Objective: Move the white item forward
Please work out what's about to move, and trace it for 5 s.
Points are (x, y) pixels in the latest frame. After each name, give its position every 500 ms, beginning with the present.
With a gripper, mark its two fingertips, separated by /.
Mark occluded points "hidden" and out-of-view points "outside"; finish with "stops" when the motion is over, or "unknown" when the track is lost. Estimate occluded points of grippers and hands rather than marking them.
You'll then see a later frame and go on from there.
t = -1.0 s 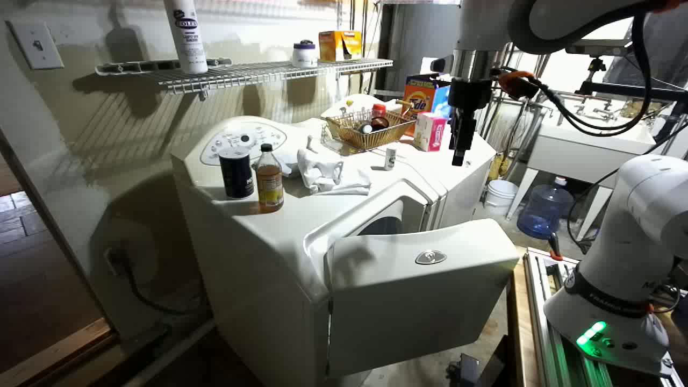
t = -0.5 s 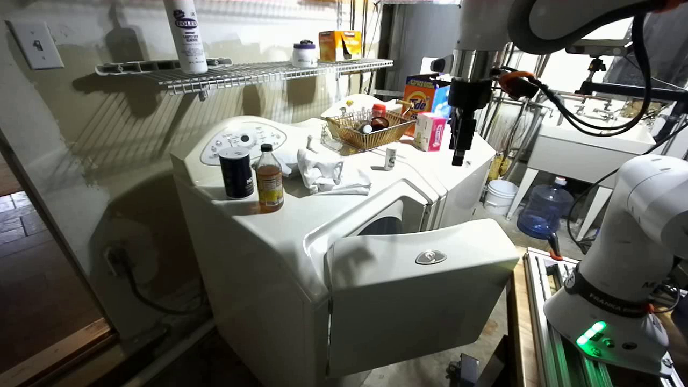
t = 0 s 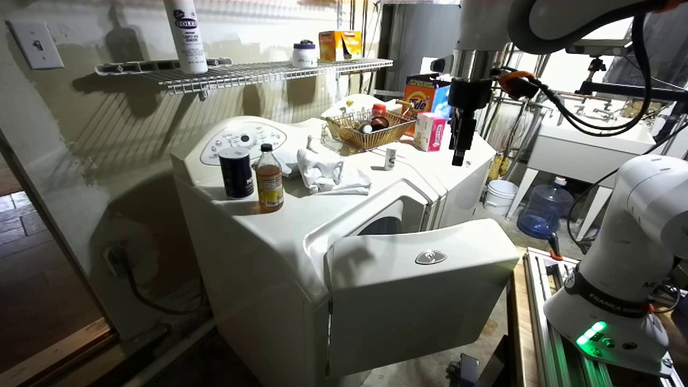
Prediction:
small white bottle: (390, 159) (390, 159) (390, 159) (390, 159) (390, 159) (390, 159) (390, 159) (390, 159) (387, 154) (382, 147) (364, 123)
gripper: (453, 149)/(456, 164) (438, 141)/(434, 153) (429, 137)/(417, 145) (418, 134)/(403, 138) (416, 133)/(401, 138) (413, 135)/(397, 139) (406, 139)/(390, 143) (401, 143)/(385, 147) (396, 151)/(387, 154) (389, 144)/(381, 146) (369, 115)/(361, 116)

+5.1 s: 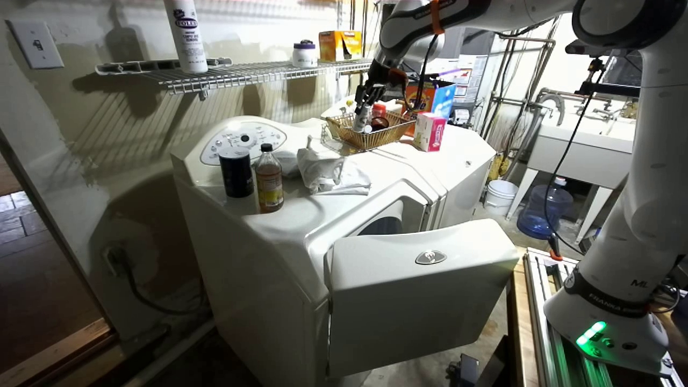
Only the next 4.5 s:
small white bottle: (361, 119) (335, 111) (325, 126) (327, 139) stops
gripper: (365, 111)/(358, 113) (339, 103)/(332, 104) (329, 119)/(322, 122) (330, 134)/(324, 137) (330, 142)/(324, 147) (341, 128)/(329, 136) (365, 116)/(352, 120) (378, 105)/(364, 105) (392, 96)/(378, 95) (408, 92)/(398, 91)

